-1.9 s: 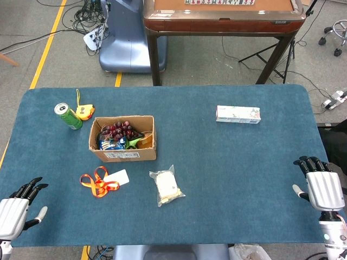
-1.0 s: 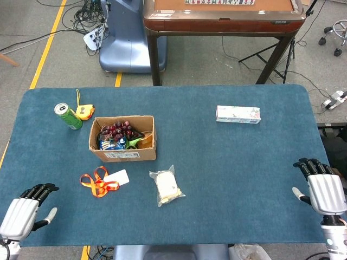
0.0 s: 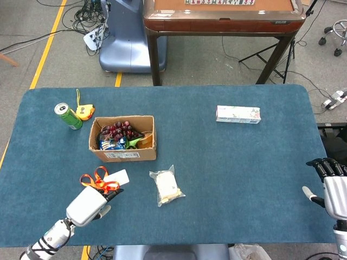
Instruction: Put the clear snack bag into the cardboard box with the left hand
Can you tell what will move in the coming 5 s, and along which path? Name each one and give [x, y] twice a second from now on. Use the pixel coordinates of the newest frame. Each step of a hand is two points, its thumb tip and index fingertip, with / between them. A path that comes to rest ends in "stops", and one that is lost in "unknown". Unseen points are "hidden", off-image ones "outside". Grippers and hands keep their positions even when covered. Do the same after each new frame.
clear snack bag: [167, 186] [167, 186] [167, 186] [167, 186] [167, 186] [167, 186] [167, 186] [164, 184] [149, 184] [141, 186] [136, 186]
left robot hand: [110, 207]/[123, 190] [127, 207]/[145, 192] [140, 202]/[159, 191] [150, 199]/[168, 191] [155, 197]/[171, 187] [162, 197]/[178, 188] [165, 196]/[180, 188] [163, 193]/[175, 188] [149, 192]/[160, 187] [141, 193]/[152, 188] [135, 193]/[145, 187]
right robot hand: [303, 187]/[306, 163] [315, 190]/[320, 165] [324, 191]/[330, 165] [332, 191]/[340, 166] [338, 190]/[346, 165] [345, 191]/[346, 166] outside outside outside outside outside

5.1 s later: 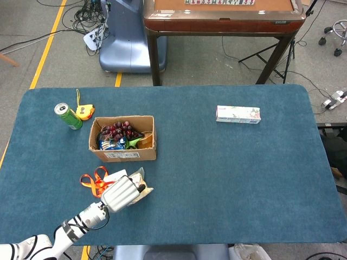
clear snack bag: [135, 186] [128, 179] [121, 174] [117, 169] [126, 155] [134, 137] [130, 130] [138, 135] stops
left robot hand: [133, 193]/[144, 186] [126, 186]/[136, 178] [119, 181]/[127, 174] [113, 178]/[121, 170] [123, 164]/[130, 157] [133, 146]/[139, 137] [129, 137]/[135, 128] [126, 140]/[133, 116] [99, 158]/[106, 136] [66, 185]/[69, 164] [43, 205]/[42, 182]
right robot hand: outside outside outside [346, 189]/[346, 164] [345, 189]/[346, 164] [342, 189]/[346, 163] [340, 189]/[346, 162] [339, 189]/[346, 162] [331, 190]/[340, 160] [317, 190]/[327, 157] [310, 189]/[315, 157]

